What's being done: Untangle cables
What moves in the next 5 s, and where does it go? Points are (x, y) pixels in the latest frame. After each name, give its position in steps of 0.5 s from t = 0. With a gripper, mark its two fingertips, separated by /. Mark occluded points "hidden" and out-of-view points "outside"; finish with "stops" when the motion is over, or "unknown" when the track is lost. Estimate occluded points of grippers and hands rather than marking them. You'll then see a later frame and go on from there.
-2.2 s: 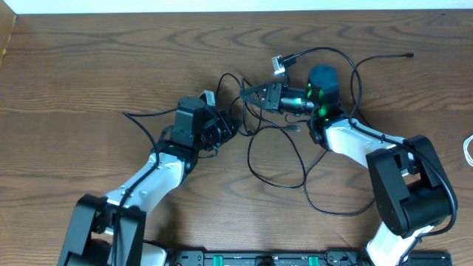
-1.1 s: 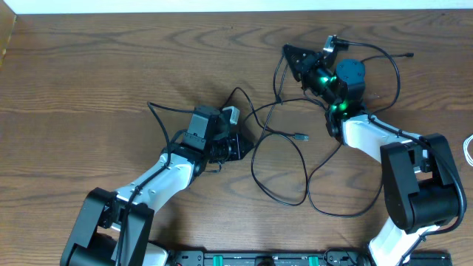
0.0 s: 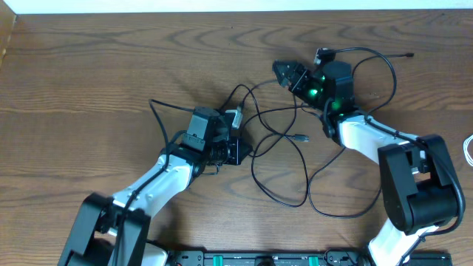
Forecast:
long black cable: (318, 134) (318, 134) (318, 134) (317, 131) (316, 130) (316, 132) (316, 134) (307, 132) (298, 130) (297, 130) (301, 131)
robot's left gripper: (251, 148)/(252, 148) (239, 132)/(240, 132) (252, 135)/(254, 135) (236, 128)/(237, 128) (193, 115)/(208, 116) (199, 108)/(201, 108) (248, 112)/(249, 113) (220, 103)/(221, 103) (191, 69)/(191, 68) (200, 66)/(200, 65) (205, 66)/(204, 66)
robot's right gripper: (275, 67)/(289, 78) (271, 97)/(279, 113) (269, 103)/(274, 115) (279, 92)/(279, 92) (350, 69)/(350, 69) (302, 88)/(315, 92) (277, 106)/(295, 106) (290, 107)/(311, 111) (286, 122)/(309, 126) (255, 130)/(275, 117) (238, 119)/(249, 108)

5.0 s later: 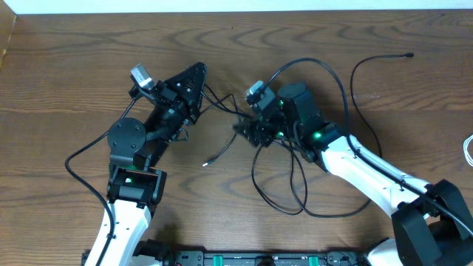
long black cable: (301, 132) (302, 131) (297, 133) (293, 138) stops
short black cable: (264, 158) (264, 157) (264, 157) (264, 157) (264, 157) (264, 157) (264, 157) (264, 157) (258, 155) (251, 146) (253, 126)
robot's left gripper: (204, 66)/(204, 65) (210, 85)/(210, 84) (194, 115)/(195, 114) (183, 112)/(184, 111) (171, 126)/(172, 125) (174, 133)/(175, 133) (173, 135)/(175, 135) (179, 149)/(181, 148) stops
robot's right gripper: (236, 124)/(251, 109) (282, 84)/(282, 84) (275, 85)/(275, 85) (234, 118)/(236, 117) (227, 126)/(253, 106) (258, 119)/(290, 106) (263, 125)/(294, 114) (265, 146)/(290, 124) (262, 150)/(276, 131) (267, 141)/(267, 141) (279, 112)/(279, 112)

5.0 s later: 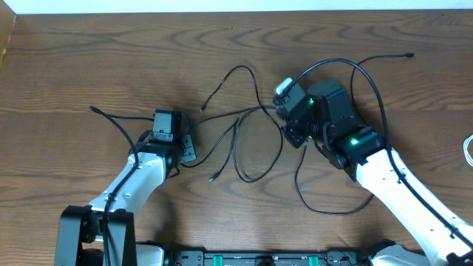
short black cable: (253, 126) (253, 134) (253, 134) (253, 134) (248, 126) (296, 99) (381, 65) (443, 54) (449, 72) (446, 80) (446, 80)
robot's left gripper: (180, 149)/(184, 148) (180, 149)/(184, 148) (180, 149)/(184, 148) (180, 149)/(184, 148) (179, 149)/(185, 148) (179, 149)/(185, 148) (178, 150)/(186, 148) (178, 150)/(187, 147) (177, 150)/(187, 147) (177, 150)/(187, 147) (193, 136)/(201, 134)
robot's right gripper: (279, 112)/(279, 112) (256, 123)/(274, 106) (256, 126)/(269, 109) (256, 124)/(265, 109) (254, 118)/(254, 118) (276, 80)/(276, 80) (396, 34)/(396, 34) outside outside (468, 82)/outside (420, 79)/(421, 79)

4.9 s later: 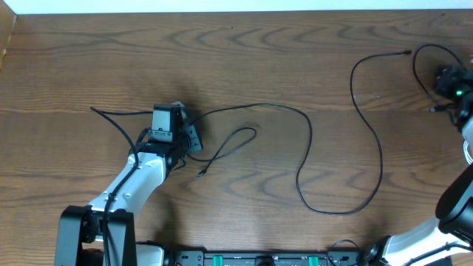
long black cable: (297, 138) (302, 136) (315, 132) (311, 130) (301, 130) stops
robot's left gripper: (190, 137)/(199, 134) (198, 124)/(203, 121) (229, 112)/(234, 109) (245, 112)/(250, 109) (257, 119)/(262, 117) (254, 118)/(259, 116) (252, 118)/(255, 116) stops
robot's right gripper: (436, 69)/(446, 74) (388, 98)/(388, 98) (375, 112)/(375, 112) (322, 116)/(322, 116) (299, 112)/(314, 120) (305, 111)/(328, 128) (309, 110)/(333, 128) (309, 101)/(333, 118) (333, 113)/(359, 133) (291, 99)/(315, 111) (301, 112)/(314, 115)

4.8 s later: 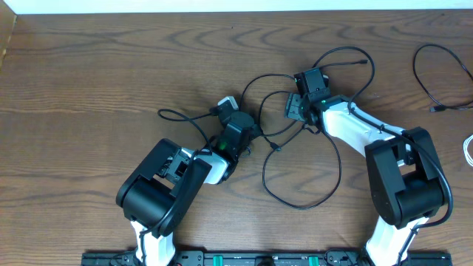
long black cable: (299, 127) (299, 128) (303, 137) (332, 123) (343, 113) (339, 100) (338, 75) (337, 50) (377, 56) (388, 54) (372, 60)
robot's left gripper: (250, 118)/(253, 116) (250, 118)/(253, 116) (249, 118)/(255, 114) (244, 116)/(264, 104) stops
robot's right gripper: (290, 106)/(312, 112) (304, 116)/(311, 117) (306, 123)/(306, 123) (332, 91)/(332, 91) (342, 96)/(342, 96) (337, 56)/(337, 56) outside outside outside outside outside

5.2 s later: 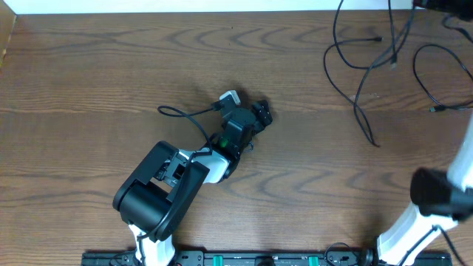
long black cable: (364, 63) (365, 66) (365, 69) (365, 71) (365, 71) (359, 87) (357, 94) stops
robot's left gripper: (244, 116)/(265, 104) (243, 116)/(265, 104) (243, 116)/(265, 104) (243, 116)/(265, 104) (243, 116)/(265, 104) (243, 116)/(265, 104) (243, 116)/(265, 104) (243, 116)/(265, 104) (239, 124)/(264, 117) (203, 127)/(236, 131) (165, 122)/(202, 120)
robot's right gripper: outside (383, 13)/(383, 13) (362, 41)/(383, 43) (383, 52)/(385, 52) (392, 64)/(393, 64) (386, 89)/(386, 89) (394, 94)/(394, 94) outside outside (415, 74)/(427, 75) (415, 124)/(437, 123)

